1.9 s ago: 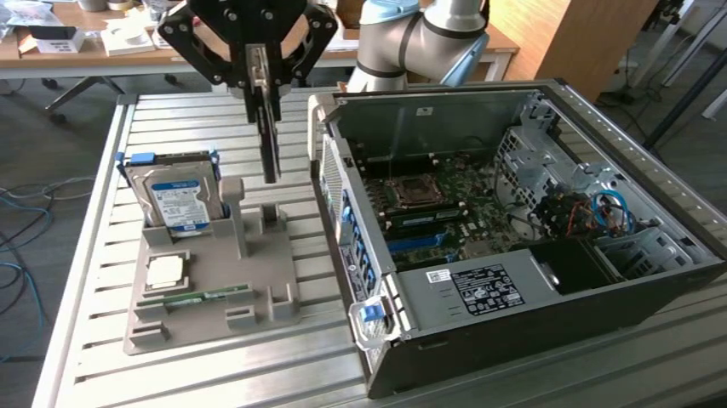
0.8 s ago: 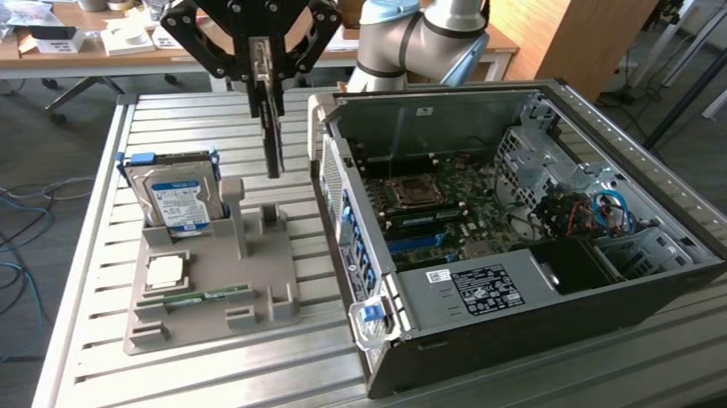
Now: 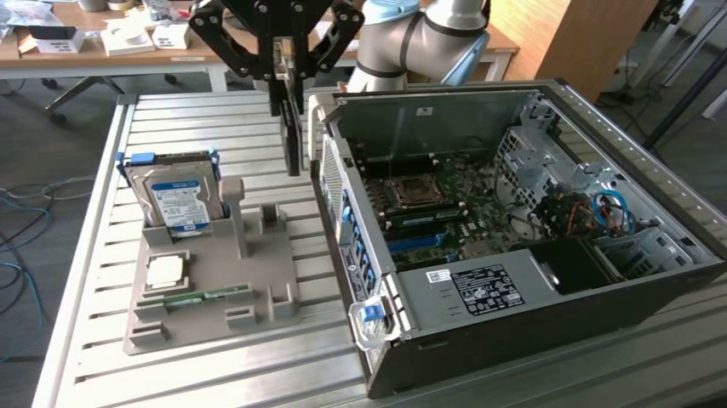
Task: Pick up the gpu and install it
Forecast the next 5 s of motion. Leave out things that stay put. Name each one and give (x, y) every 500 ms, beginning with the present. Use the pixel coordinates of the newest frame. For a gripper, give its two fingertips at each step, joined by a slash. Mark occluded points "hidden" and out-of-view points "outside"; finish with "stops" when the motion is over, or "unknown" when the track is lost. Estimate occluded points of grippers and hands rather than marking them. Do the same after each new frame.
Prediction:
graphics card: (291, 116) (307, 114) (324, 113) (341, 112) (359, 111) (377, 110) (395, 109) (408, 108) (421, 107) (434, 105) (446, 104)
gripper: (294, 135)/(277, 136) (303, 134)/(287, 135) (323, 132)/(307, 133) (342, 129)/(326, 131) (359, 127)/(344, 129) (376, 126)/(361, 127) (391, 124)/(376, 125) (404, 122)/(390, 123) (416, 121)/(402, 122) (428, 120)/(414, 121) (440, 119)/(427, 120)

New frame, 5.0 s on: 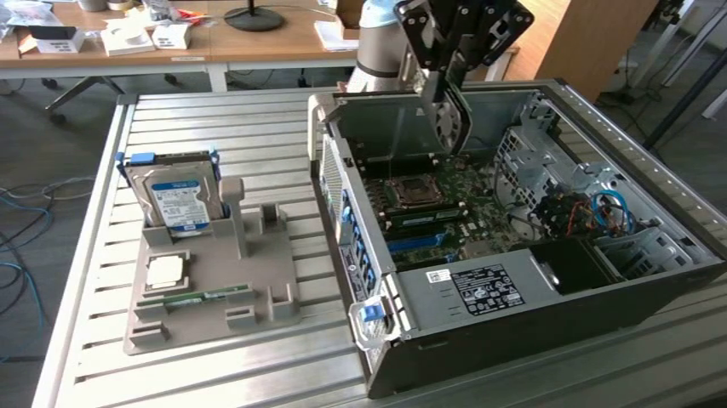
graphics card: (446, 104) (455, 104) (463, 103) (471, 102) (480, 101) (488, 101) (492, 100) (491, 104) (488, 109) (484, 116) (482, 124)
gripper: (440, 119)/(427, 120) (450, 118)/(436, 119) (458, 117)/(445, 118) (465, 116)/(452, 117) (474, 115)/(461, 116) (487, 114)/(474, 115) (488, 113)/(475, 114) (486, 118)/(473, 119) (484, 125)/(471, 126) (481, 131)/(469, 132) (479, 137)/(467, 138)

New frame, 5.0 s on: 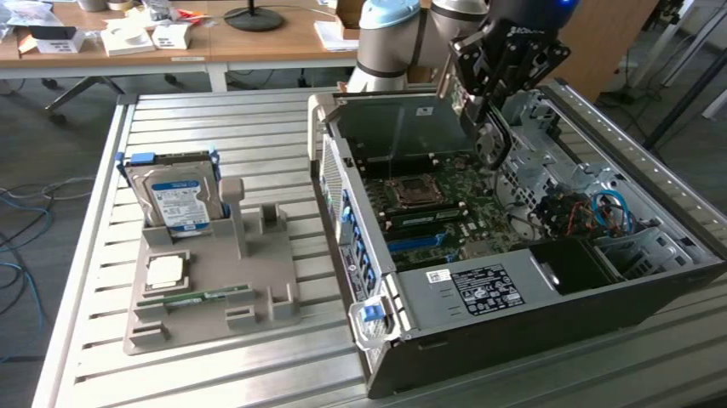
graphics card: (482, 124) (479, 129) (477, 135) (476, 141) (480, 139) (486, 136) (487, 138) (486, 141) (484, 145) stops
gripper: (479, 137)/(467, 138) (477, 143)/(465, 144) (475, 148)/(463, 150) (474, 150)/(462, 151) (480, 150)/(469, 151) (487, 150)/(476, 151) (487, 150)/(476, 152) (485, 156)/(474, 157) stops

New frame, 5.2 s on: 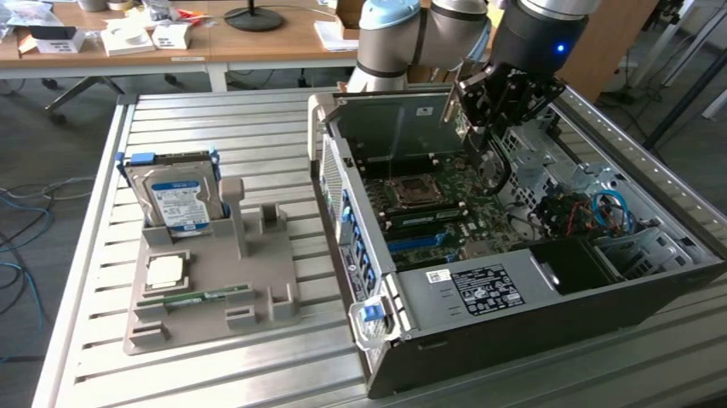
graphics card: (483, 148) (482, 148) (481, 148) (480, 148) (479, 147) (478, 146) (475, 145) (472, 144) (470, 143) stops

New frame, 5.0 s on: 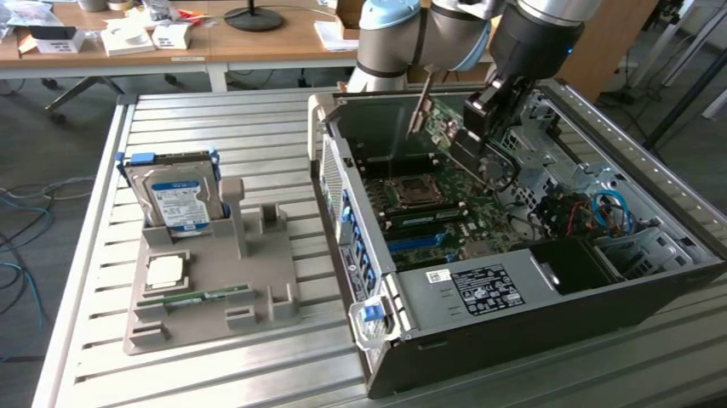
graphics card: (466, 143) (464, 143) (462, 143) (460, 144) (459, 145) (458, 145) (457, 147) (456, 148) (454, 150) stops

